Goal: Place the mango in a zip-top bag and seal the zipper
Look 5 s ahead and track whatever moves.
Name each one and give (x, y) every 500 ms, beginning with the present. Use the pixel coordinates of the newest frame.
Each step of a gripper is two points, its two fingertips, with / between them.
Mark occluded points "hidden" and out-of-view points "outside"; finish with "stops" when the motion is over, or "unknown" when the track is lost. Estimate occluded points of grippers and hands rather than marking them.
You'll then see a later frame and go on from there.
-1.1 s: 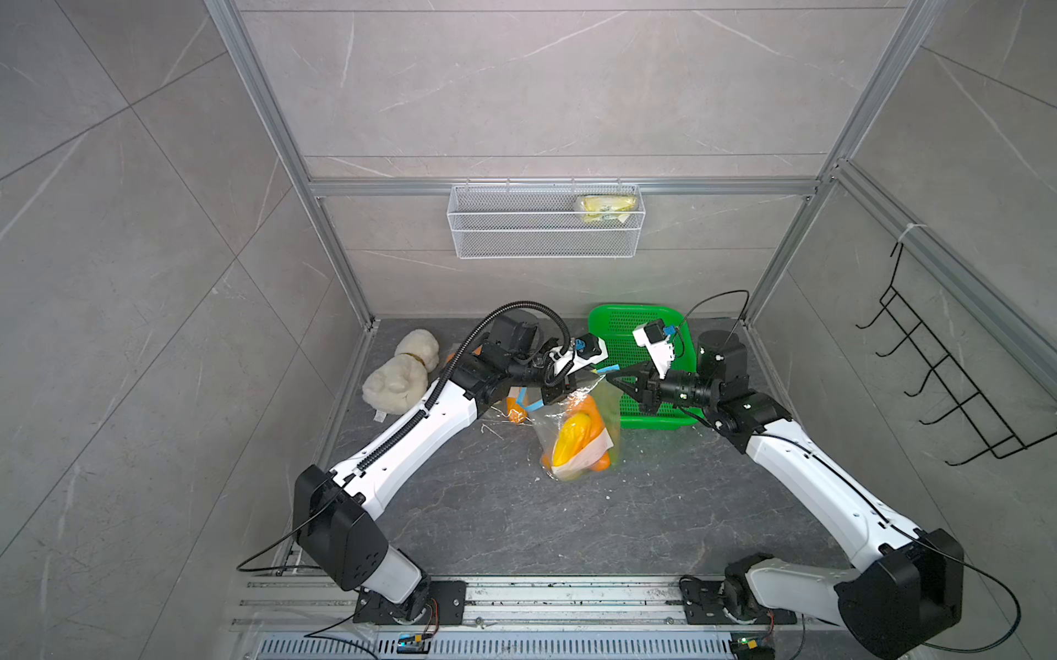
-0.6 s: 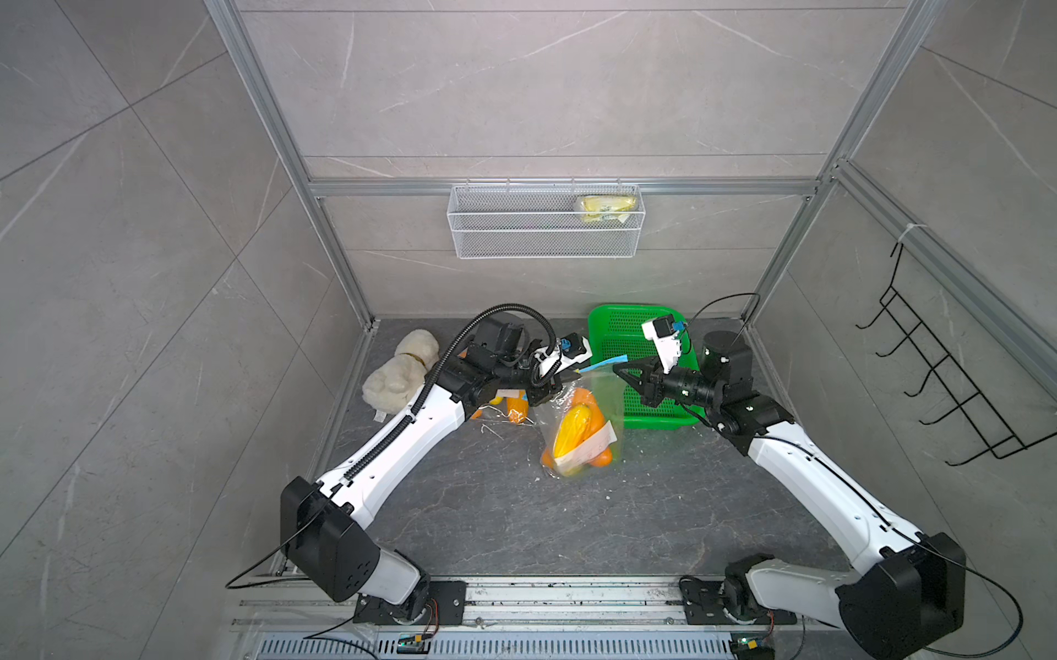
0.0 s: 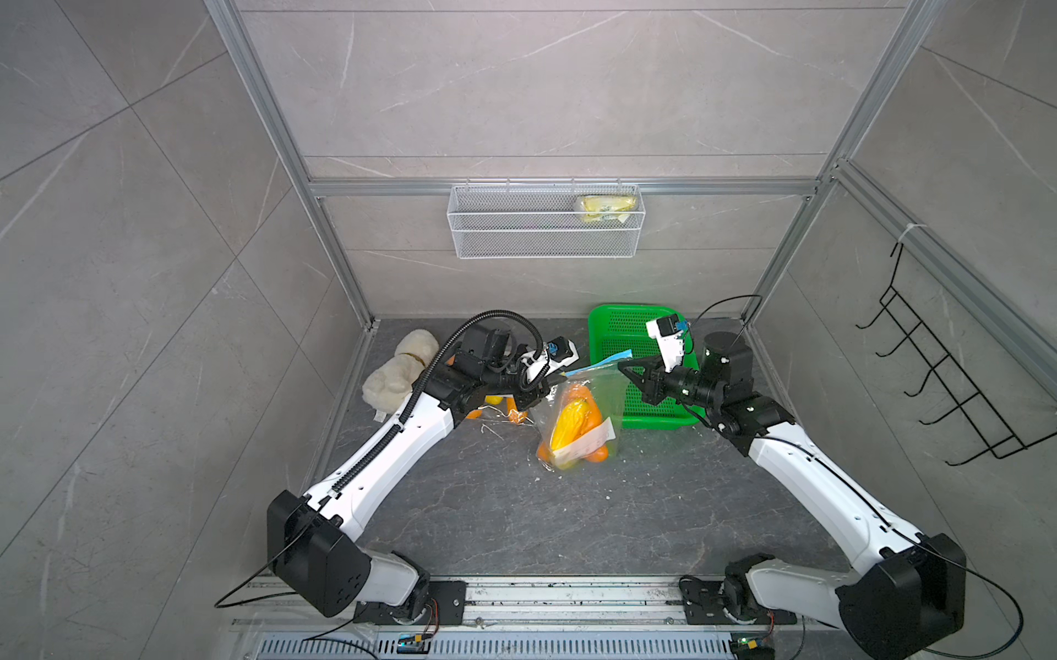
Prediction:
robot's left gripper: (561, 375)/(561, 378) (535, 357)/(553, 385) (523, 406)/(541, 423) (544, 399)/(547, 402) (536, 396)/(536, 397) (524, 380)/(525, 382) (533, 341)/(552, 370) (578, 359)/(585, 370) (578, 365)/(580, 369) (562, 369)/(564, 373) (530, 371)/(533, 375)

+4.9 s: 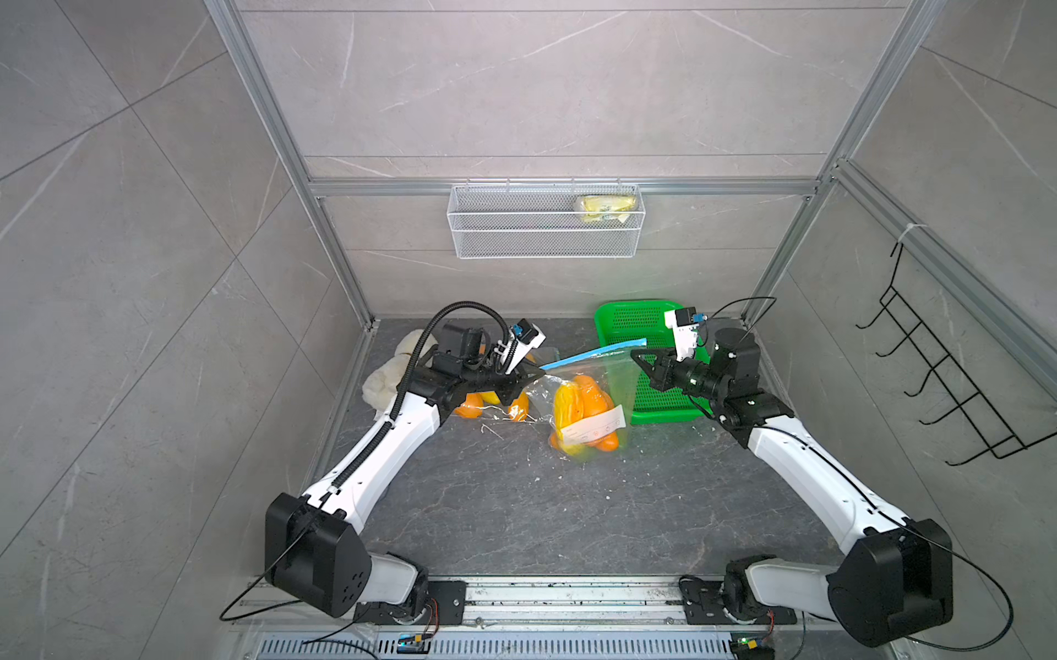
robot's left gripper: (539, 370)/(542, 373) (517, 372)/(525, 381) (488, 349)/(522, 370) (426, 373)/(468, 370) (384, 422)/(424, 407) (385, 437)/(425, 423) (401, 426)/(439, 420) stops
robot's right gripper: (632, 353)/(633, 352) (634, 349)/(635, 349) (603, 346)/(603, 346) (598, 336)/(618, 335) (649, 357)/(687, 353) (667, 390)/(708, 390) (665, 423)/(705, 423) (669, 402)/(709, 403) stops

